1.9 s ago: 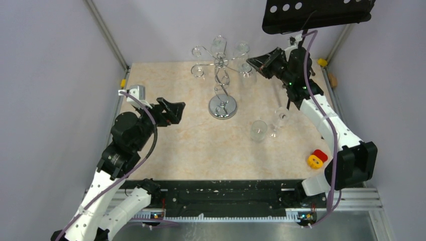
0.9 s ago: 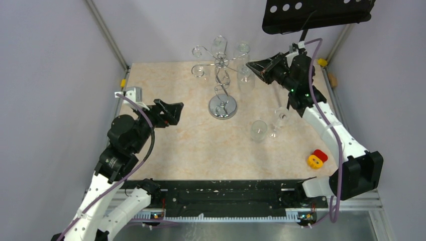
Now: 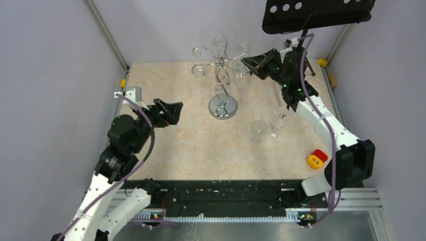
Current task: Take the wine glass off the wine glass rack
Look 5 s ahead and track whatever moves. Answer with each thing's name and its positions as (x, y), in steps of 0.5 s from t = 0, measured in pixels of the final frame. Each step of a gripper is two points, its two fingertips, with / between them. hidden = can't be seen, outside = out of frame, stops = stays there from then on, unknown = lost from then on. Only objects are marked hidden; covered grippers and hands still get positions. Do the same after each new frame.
clear wine glass: (241, 74) (243, 70) (247, 62) (259, 78) (261, 97) (255, 106) (251, 104) (248, 101) (242, 103) (231, 116) (233, 128)
robot's left gripper: (164, 104)/(181, 103) (164, 104)/(181, 103) (163, 105)/(181, 103) (166, 106)/(183, 106) (199, 110)/(205, 113) (229, 112)/(229, 110) (243, 106)/(241, 104) (242, 103)/(242, 103) (241, 105)/(241, 105) (231, 120)/(232, 120) (236, 136)/(237, 137)
robot's right gripper: (242, 60)/(243, 60) (245, 57)/(245, 58) (254, 53)/(254, 53) (267, 65)/(267, 65) (271, 84)/(271, 84) (270, 96)/(269, 96) (268, 93)/(268, 93) (271, 91)/(270, 92) (271, 91)/(267, 99) (281, 107)/(285, 116) (284, 110)/(290, 119)

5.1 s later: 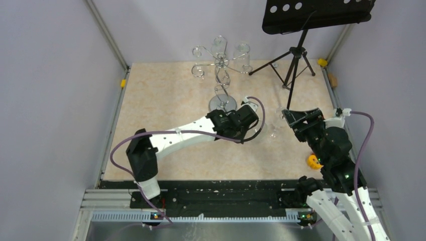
robot's left gripper: (238, 137)/(239, 138) (239, 139)/(240, 140) (241, 141)/(242, 142) (236, 134)/(247, 140) (240, 109)/(256, 118) (203, 61)/(220, 60) (181, 55)/(194, 46) (190, 54)/(196, 48) (195, 52)/(196, 52) (194, 53)/(194, 52) (190, 52)/(191, 51)
robot's right gripper: (284, 110)/(290, 119) (284, 111)/(290, 120) (286, 113)/(292, 121) (286, 113)/(292, 121) (284, 112)/(289, 120) (280, 109)/(284, 117) (276, 108)/(279, 116) (271, 108)/(273, 115) (269, 108)/(271, 115) (273, 107)/(276, 113) (273, 108)/(276, 114)

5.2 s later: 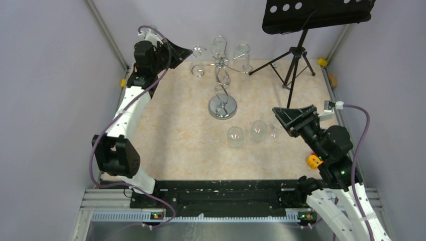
clear wine glass: (198, 61) (199, 63) (200, 62) (197, 59) (200, 54) (200, 55) (193, 62) (181, 77) (190, 109) (197, 130) (198, 133)
robot's left gripper: (190, 53)/(192, 51) (193, 51)/(193, 50) (196, 51)/(197, 51) (194, 47)/(194, 47) (195, 38)/(195, 38) (201, 45)/(201, 45) (191, 51)/(191, 51) (176, 67)/(176, 67) (182, 100)/(182, 100) (190, 122)/(190, 122) (191, 124)/(191, 124)
robot's right gripper: (274, 108)/(276, 114) (274, 108)/(277, 114) (274, 108)/(277, 114) (275, 109)/(278, 115) (275, 109)/(278, 115) (275, 109)/(278, 115) (275, 108)/(279, 116) (267, 109)/(271, 114) (234, 118)/(240, 114) (206, 125)/(209, 112) (196, 139)/(195, 129)

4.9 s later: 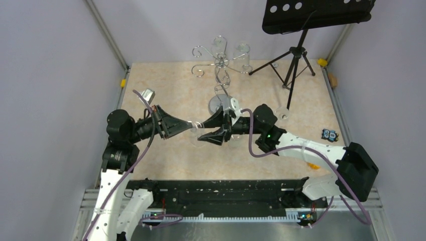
clear wine glass: (198, 132) (198, 135) (208, 127) (215, 112) (210, 108) (204, 107) (198, 107) (197, 106) (197, 106) (194, 103) (180, 104)
robot's left gripper: (191, 124)/(191, 124) (192, 125)/(192, 125) (188, 120)/(189, 116) (191, 119)/(190, 112) (191, 116)/(188, 111) (189, 111)/(186, 107) (186, 109)/(184, 107) (186, 110)/(184, 107) (183, 108)/(183, 108) (181, 105)/(181, 104) (176, 105)/(176, 105)
robot's right gripper: (197, 138)/(197, 128) (191, 137)/(191, 134) (200, 126)/(200, 124) (225, 96)/(226, 95) (218, 92)/(218, 91) (210, 93)/(211, 93) (209, 95)/(209, 94) (212, 96)/(212, 95) (215, 96)/(215, 95) (214, 103)/(216, 96) (224, 111)/(228, 105)

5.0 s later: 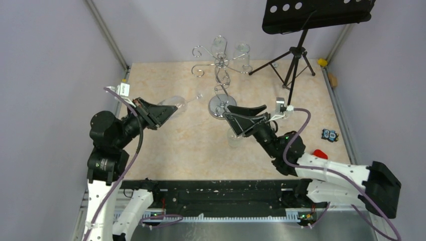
clear wine glass: (178, 104) (181, 123) (201, 128) (207, 131) stops
robot's left gripper: (175, 106)/(176, 106) (179, 122)/(179, 122) (204, 129)/(205, 129) (214, 133)/(215, 133) (216, 134)/(218, 135) (209, 125)/(220, 129) (190, 105)/(207, 110) (176, 103)/(194, 105) (176, 102)/(194, 102) (174, 104)/(192, 104) (174, 105)/(191, 104)
robot's right gripper: (225, 112)/(229, 105) (239, 111)/(249, 107) (255, 111)/(266, 110) (258, 113)/(271, 112) (260, 115)/(271, 114) (259, 114)/(272, 114) (255, 84)/(272, 85) (258, 62)/(261, 66) (251, 43)/(252, 45) (244, 45)/(247, 49) (246, 45)/(249, 47)

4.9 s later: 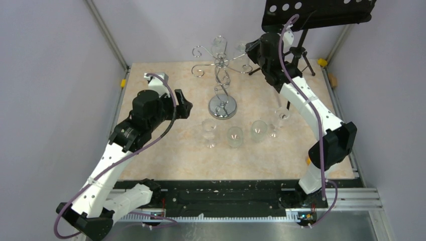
clear wine glass: (242, 56) (241, 56) (240, 56) (243, 57) (247, 57) (250, 57) (246, 59) (242, 58) (240, 56) (240, 55) (252, 49)
clear wine glass: (219, 49) (218, 48) (217, 48) (221, 49) (226, 49) (226, 49) (226, 49) (225, 49) (226, 48) stops
robot's right gripper: (247, 45)/(249, 47) (245, 43)/(247, 46) (241, 43)/(243, 46) (245, 46)/(245, 47) (249, 49)/(250, 49) (254, 48)/(255, 49) (250, 50)/(250, 51) (245, 51)/(245, 52) (243, 48)/(243, 48) (245, 46)/(245, 47) (258, 40)/(258, 41)

